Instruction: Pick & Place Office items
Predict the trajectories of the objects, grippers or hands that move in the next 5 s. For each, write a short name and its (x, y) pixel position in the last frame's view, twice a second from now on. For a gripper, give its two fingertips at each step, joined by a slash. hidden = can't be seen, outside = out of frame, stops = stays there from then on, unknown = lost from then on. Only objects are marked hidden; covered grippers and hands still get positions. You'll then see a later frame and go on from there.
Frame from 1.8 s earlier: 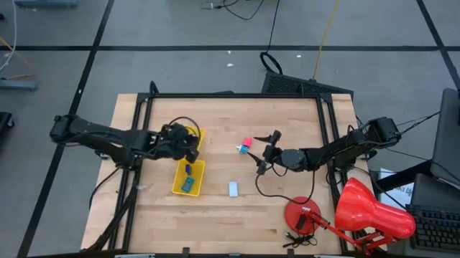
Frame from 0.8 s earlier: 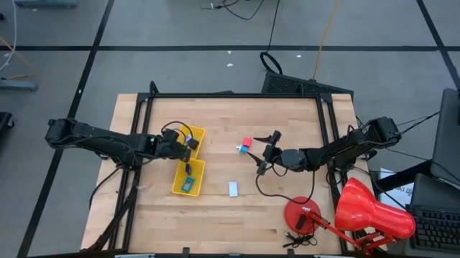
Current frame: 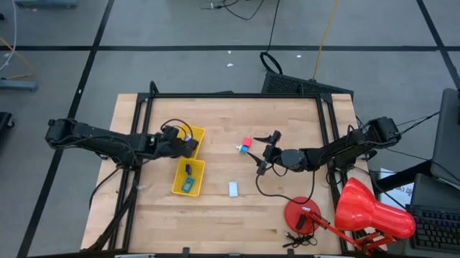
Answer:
pink plug charger: (247, 142) (247, 142) (247, 142) (246, 143) (243, 145) (243, 145) (244, 144) (243, 144) (241, 145) (240, 145) (238, 155)
blue plug charger: (243, 149) (243, 149) (243, 149) (241, 152) (239, 155) (236, 156) stops
robot's left gripper: (182, 139)/(188, 141) (193, 131)/(199, 135) (197, 129)/(203, 134) (198, 131)/(204, 136) (199, 132)/(206, 137) (200, 132)/(206, 136) (201, 132)/(207, 136) (202, 133)/(207, 138) (201, 133)/(207, 138) (202, 133)/(208, 137) (219, 143)/(222, 151)
robot's right gripper: (247, 151)/(253, 138) (247, 155)/(252, 143) (242, 157)/(246, 145) (240, 156)/(244, 145) (242, 162)/(244, 154) (238, 160)/(240, 152) (237, 154)/(240, 146) (241, 147)/(245, 137) (239, 150)/(242, 141) (238, 149)/(239, 143) (236, 158)/(237, 151)

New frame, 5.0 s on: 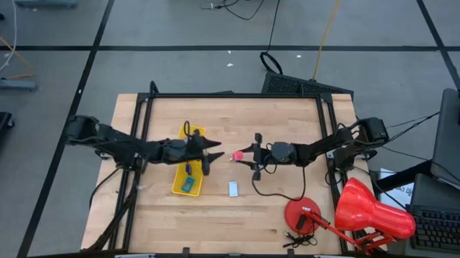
pink plug charger: (238, 156) (238, 156) (238, 157) (232, 149) (209, 142) (193, 137) (190, 135) (191, 133) (193, 132) stops
robot's left gripper: (221, 143)/(224, 152) (238, 152)/(239, 162) (240, 154)/(241, 162) (236, 146)/(238, 154) (210, 137)/(213, 144) (194, 134)/(198, 139) (191, 131)/(195, 136) (191, 130)/(195, 134) (194, 129)/(199, 133) stops

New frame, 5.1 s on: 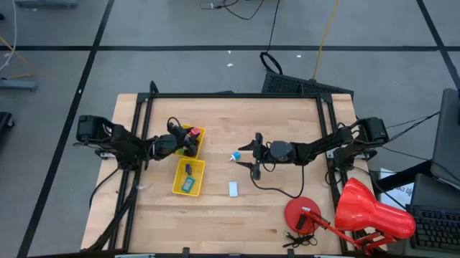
blue plug charger: (235, 156) (235, 156) (235, 156) (235, 156) (235, 161) (234, 167) (233, 166) (232, 166) (231, 165) (231, 163) (230, 161)
robot's left gripper: (195, 129)/(199, 133) (192, 126)/(201, 134) (193, 121)/(203, 131) (195, 123)/(203, 134) (195, 125)/(203, 135) (195, 126)/(204, 136) (195, 126)/(204, 136) (195, 126)/(204, 136) (195, 127)/(204, 137) (202, 140)/(206, 146) (219, 152)/(223, 160)
robot's right gripper: (236, 161)/(237, 150) (236, 161)/(237, 150) (238, 159)/(240, 148) (236, 158)/(238, 147) (233, 166)/(234, 155) (234, 174)/(233, 164) (232, 172)/(231, 160) (232, 170)/(231, 162) (232, 168)/(231, 161) (230, 166)/(230, 160) (232, 165)/(232, 158)

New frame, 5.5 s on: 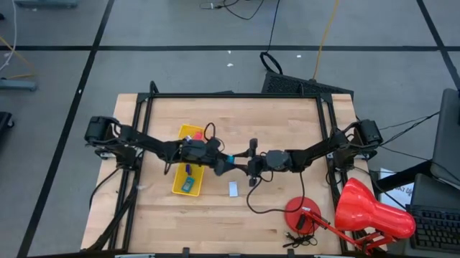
blue plug charger: (230, 159) (221, 153) (211, 146) (202, 140) (190, 141) (187, 142) (187, 142) hidden hidden hidden hidden
small white digital clock: (233, 189) (233, 189) (233, 189) (233, 189) (233, 189) (233, 189) (233, 189) (233, 189) (233, 189) (232, 183) (230, 172)
robot's left gripper: (232, 158)/(237, 165) (234, 159)/(236, 162) (231, 153)/(233, 156) (205, 137)/(209, 141) (190, 140)/(194, 143) (187, 139)/(191, 141) (185, 138)/(193, 142) (193, 137)/(200, 143) (198, 137)/(204, 143) stops
robot's right gripper: (232, 163)/(232, 156) (232, 163)/(232, 156) (231, 163)/(232, 155) (232, 162)/(233, 155) (233, 163)/(233, 156) (233, 163)/(233, 156) (233, 163)/(233, 156) (234, 179)/(233, 171) (234, 198)/(233, 181) (234, 196)/(233, 181) (232, 191)/(231, 178)

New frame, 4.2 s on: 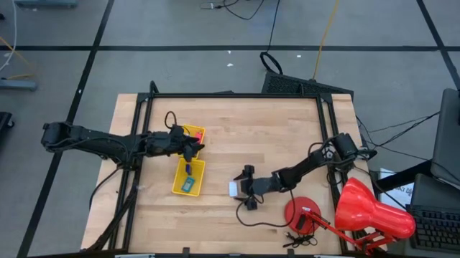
small white digital clock: (233, 189) (231, 178) (230, 168) (229, 159) (229, 159) (229, 159) (229, 157) (226, 150) (221, 153) (217, 159) (215, 163)
robot's left gripper: (199, 139)/(204, 145) (200, 139)/(204, 145) (200, 141)/(205, 145) (213, 151)/(216, 155) (227, 158)/(229, 164) (230, 159)/(231, 164) (230, 155)/(231, 156) (228, 148)/(228, 149) (220, 149)/(220, 151) (219, 157)/(219, 159) (219, 156)/(219, 158)
robot's right gripper: (234, 198)/(233, 180) (233, 194)/(233, 181) (229, 183)/(229, 168) (229, 165)/(231, 151) (229, 165)/(231, 151) (229, 165)/(231, 151) (229, 164)/(232, 150) (230, 164)/(234, 150) (241, 158)/(245, 147) (260, 151)/(261, 147) (268, 148)/(268, 148)

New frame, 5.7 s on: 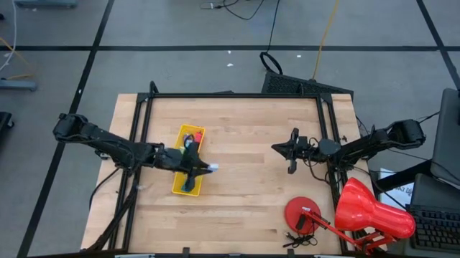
small white digital clock: (213, 168) (205, 170) (197, 172) stops
robot's left gripper: (213, 167)/(213, 169) (197, 169)/(198, 171) (195, 169)/(196, 172) (194, 164)/(195, 172) (181, 155)/(179, 166) (180, 150)/(179, 160) (180, 141)/(181, 151) stops

